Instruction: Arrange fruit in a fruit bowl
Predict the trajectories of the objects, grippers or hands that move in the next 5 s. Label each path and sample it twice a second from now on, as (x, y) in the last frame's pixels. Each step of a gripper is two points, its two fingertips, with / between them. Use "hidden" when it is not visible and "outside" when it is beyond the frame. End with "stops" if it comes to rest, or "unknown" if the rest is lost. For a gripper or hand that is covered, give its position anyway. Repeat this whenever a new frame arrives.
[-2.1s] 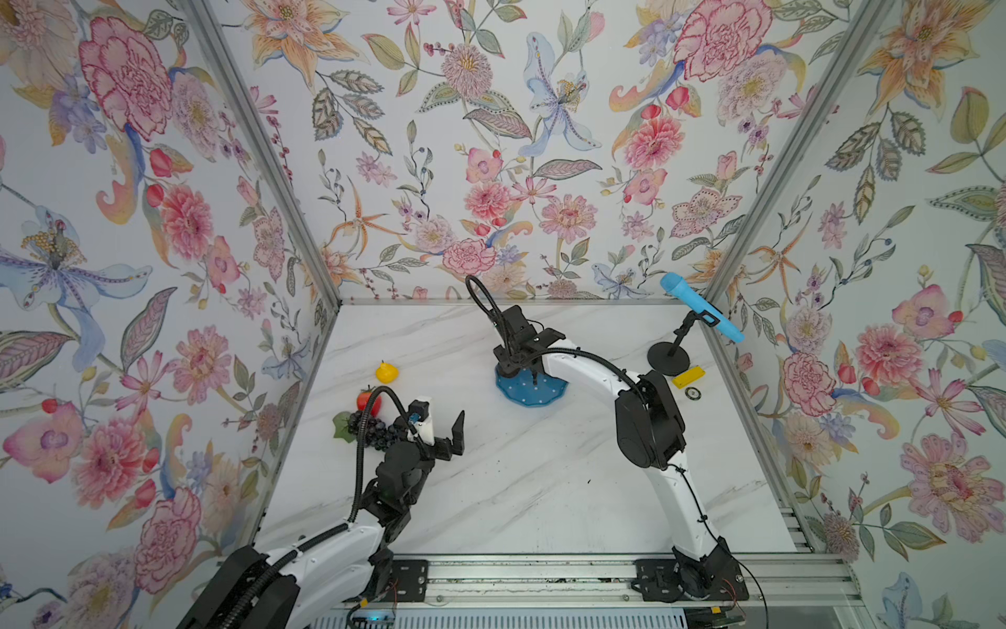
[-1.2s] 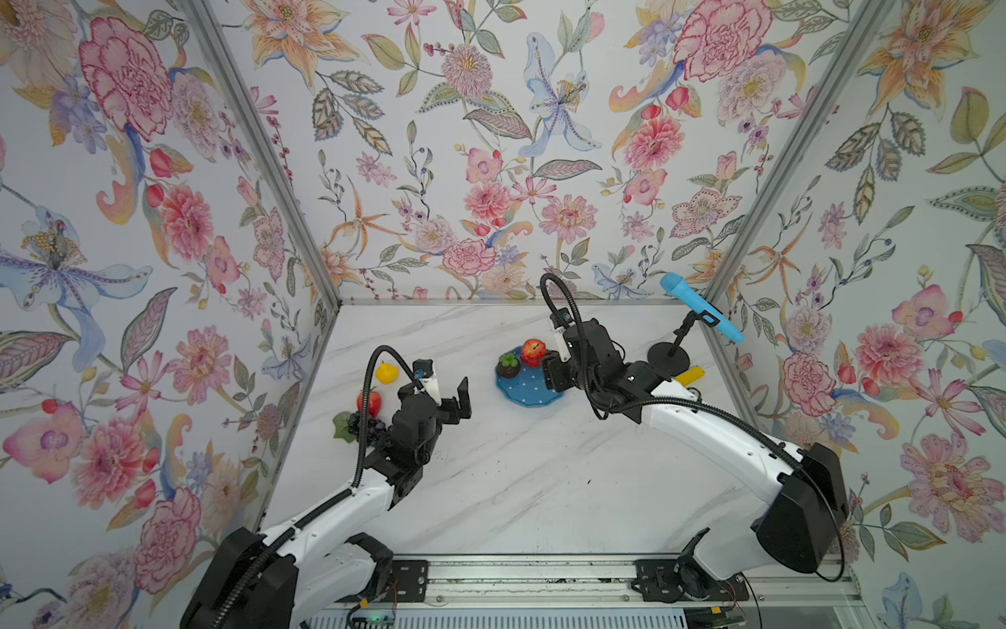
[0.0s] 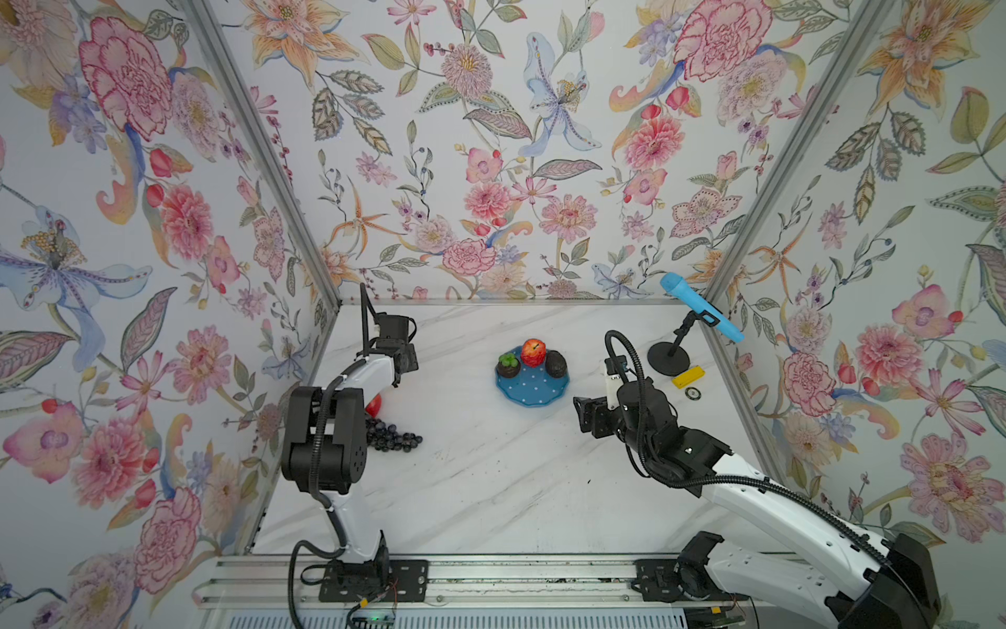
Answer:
robot's left gripper: (367, 364)/(401, 357) (370, 370)/(400, 364) (375, 373)/(401, 367) (383, 371)/(406, 367) (417, 373)/(440, 372) (434, 376)/(462, 377) (423, 382)/(454, 381) (429, 370)/(456, 368) (438, 376)/(459, 374) stops

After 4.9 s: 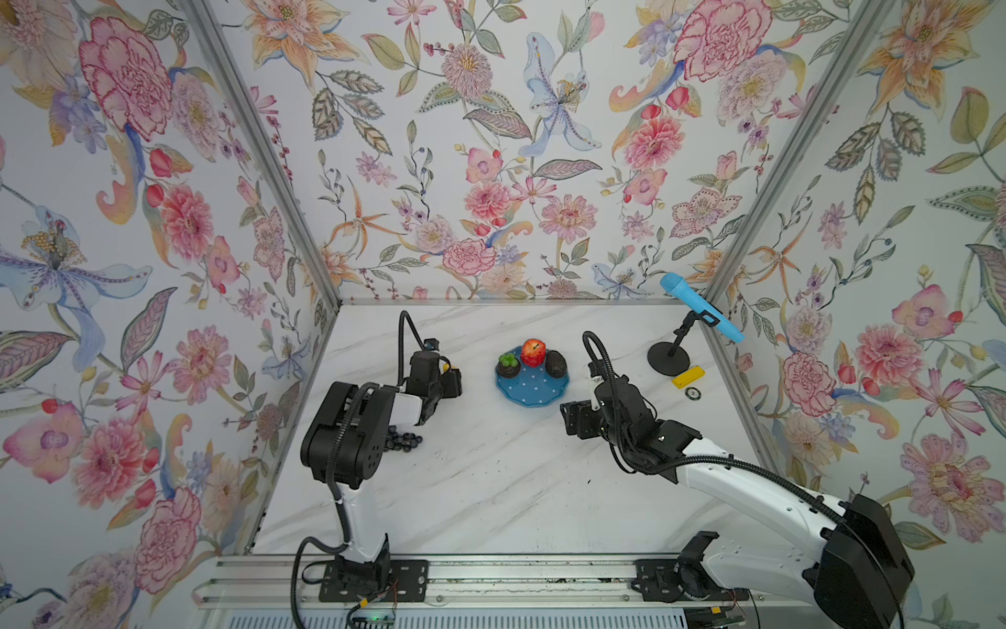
yellow lemon: (445, 373) (446, 374) (468, 384) (514, 401) (526, 408) (529, 410) (531, 412) (531, 412) (531, 414) (547, 400) (552, 389)
robot's left gripper: (439, 377)/(461, 375) (441, 377)/(460, 376) (462, 377)/(481, 381) (509, 396)/(526, 410) (523, 404)/(538, 421) (526, 405)/(541, 422) (528, 409)/(543, 426) (529, 408)/(543, 426) (526, 404)/(547, 430) (494, 404)/(523, 428) (459, 394)/(494, 408)
robot's right gripper: (561, 407)/(593, 402) (562, 407)/(594, 401) (560, 404)/(591, 399) (540, 400)/(564, 393) (531, 411)/(542, 406) (531, 408)/(538, 405) (533, 408)/(536, 407) (534, 408)/(535, 407) (536, 406)/(537, 406) (558, 389)/(559, 389) (552, 377)/(552, 377)

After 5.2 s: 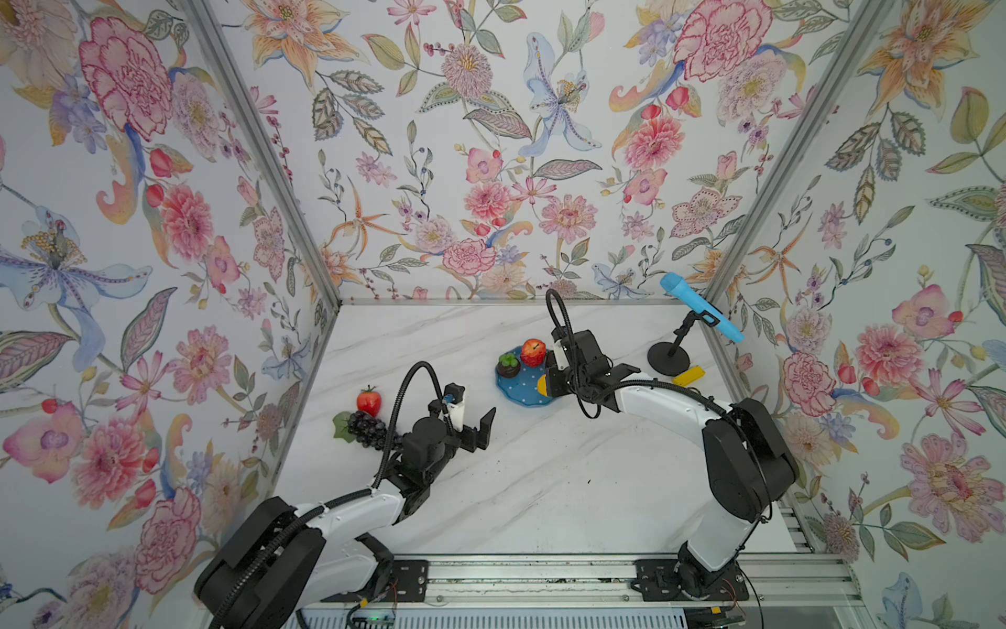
robot's left gripper: (460, 396)/(494, 409) (460, 396)/(495, 409) (459, 397)/(494, 409) (459, 397)/(493, 410) (458, 398)/(493, 411) (459, 401)/(493, 415) (457, 374)/(494, 384) (374, 372)/(414, 365) (346, 392)/(382, 382) (353, 398)/(385, 389) (365, 397)/(393, 389)
robot's right gripper: (548, 376)/(549, 376) (546, 374)/(547, 373) (548, 373)/(549, 373) (552, 377)/(553, 377) (552, 378)/(555, 377) (546, 382)/(558, 379) (553, 376)/(574, 370) (569, 399)/(595, 393) (580, 407)/(608, 403) stops

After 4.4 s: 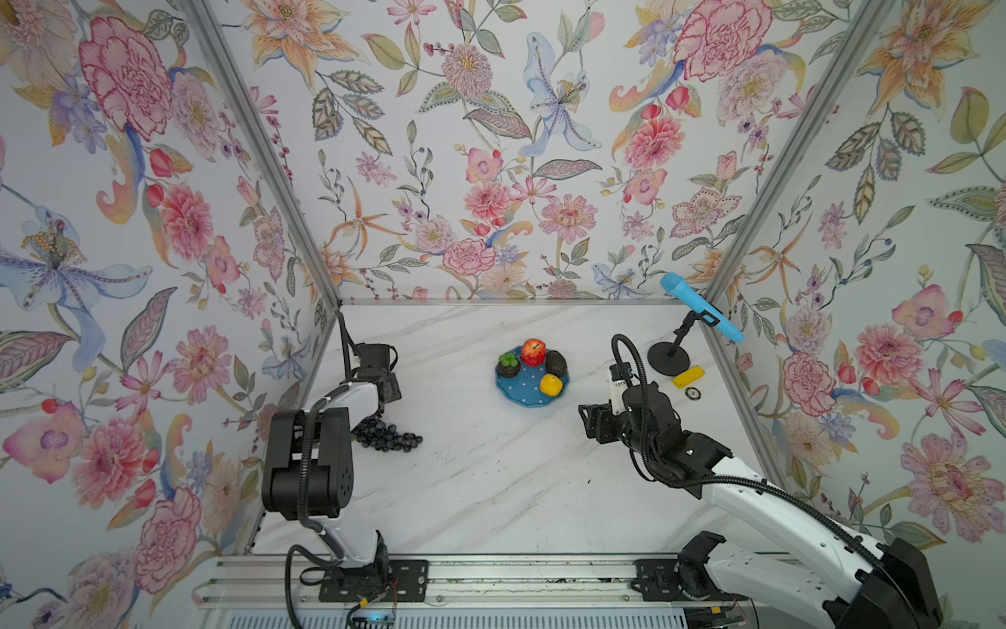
red strawberry: hidden hidden (377, 403) (387, 401) hidden hidden hidden (456, 387) (486, 399) (516, 413) (525, 418)
robot's left gripper: (350, 398)/(384, 388) (361, 397)/(390, 389) (363, 397)/(394, 388) (380, 398)/(407, 392) (385, 402)/(412, 396) (388, 403)/(411, 398) (394, 404)/(416, 399) (435, 389)/(457, 390) (504, 398)/(521, 412) (519, 403)/(534, 422) (526, 410)/(540, 430)
robot's right gripper: (580, 408)/(608, 403) (578, 410)/(606, 405) (576, 411)/(604, 406) (576, 411)/(604, 406) (574, 411)/(602, 407) (574, 411)/(602, 407) (575, 409)/(604, 405) (573, 410)/(601, 408) (559, 402)/(585, 401) (540, 396)/(556, 393) (537, 401)/(545, 399)

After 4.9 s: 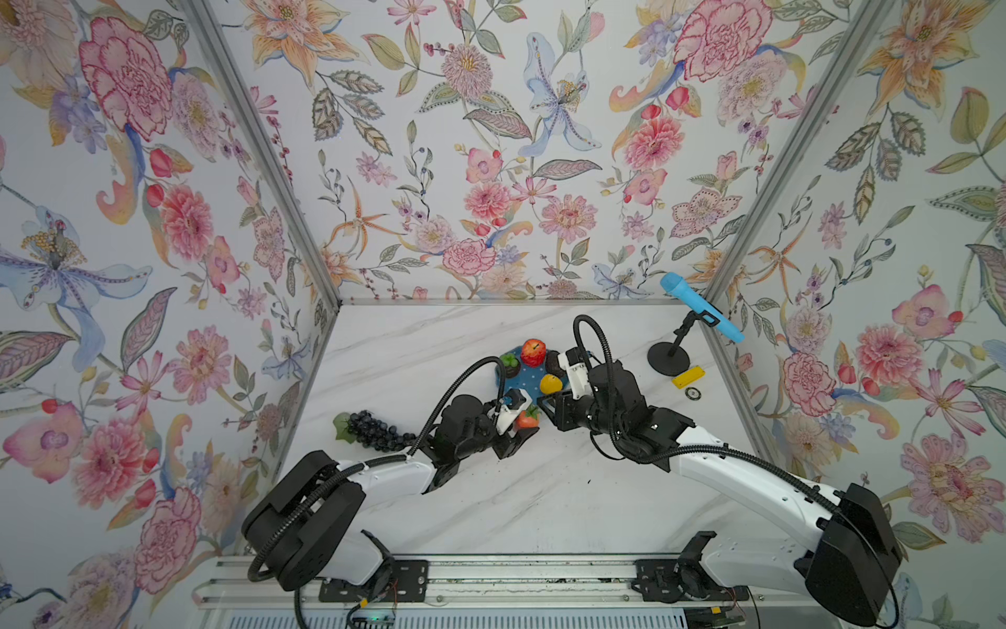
red strawberry: (525, 418) (526, 418) (528, 418) (528, 418) (530, 421) (531, 423) (531, 423) (532, 419) (536, 388) (531, 381) (527, 375)
robot's left gripper: (524, 409)/(538, 429) (527, 410)/(541, 431) (526, 407)/(541, 427) (527, 407)/(541, 427) (527, 410)/(541, 430) (530, 413)/(543, 434) (530, 412)/(544, 432) (526, 405)/(547, 434) (501, 407)/(529, 437) (467, 404)/(502, 425) (465, 403)/(500, 424)
robot's right gripper: (537, 401)/(546, 399) (536, 402)/(544, 400) (534, 408)/(540, 407) (533, 408)/(542, 406) (537, 408)/(545, 406) (538, 409)/(542, 408) (538, 409)/(539, 408) (538, 408)/(539, 408) (540, 379)/(540, 379) (530, 370)/(531, 370) (528, 366)/(528, 366)

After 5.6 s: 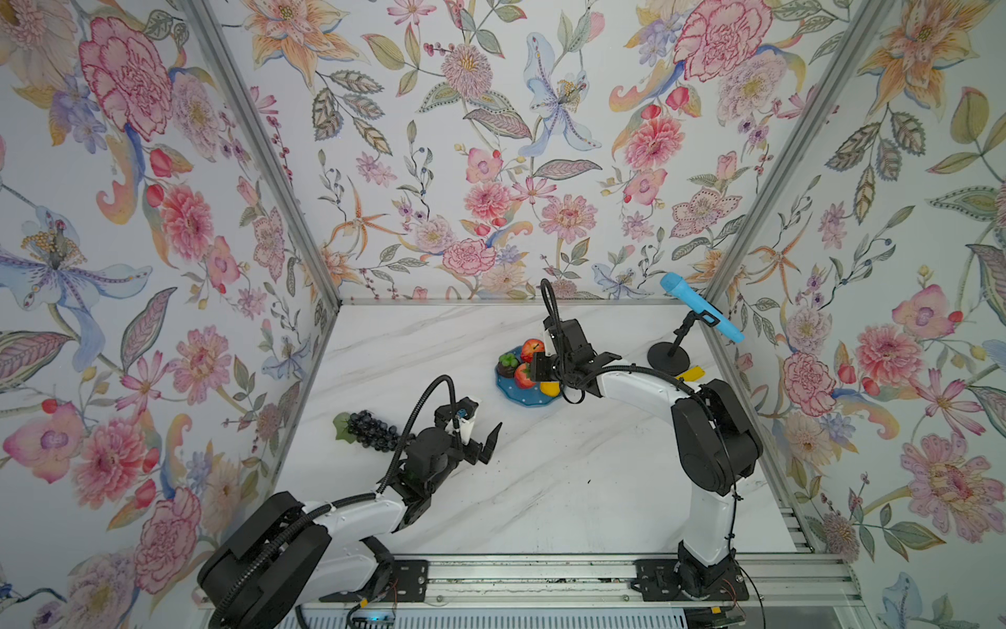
robot's left gripper: (465, 403)/(500, 424) (465, 405)/(500, 425) (466, 405)/(500, 426) (465, 406)/(500, 426) (458, 384)/(496, 390) (405, 398)/(444, 389) (346, 431)/(385, 407) (347, 447)/(384, 423) (362, 442)/(398, 422) (366, 446)/(400, 426) (359, 441)/(394, 420)
robot's right gripper: (531, 365)/(531, 365) (535, 363)/(537, 363) (535, 361)/(542, 362) (536, 356)/(547, 357) (566, 375)/(588, 374) (591, 395)/(618, 395) (597, 391)/(624, 392) (597, 393)/(624, 396) stops

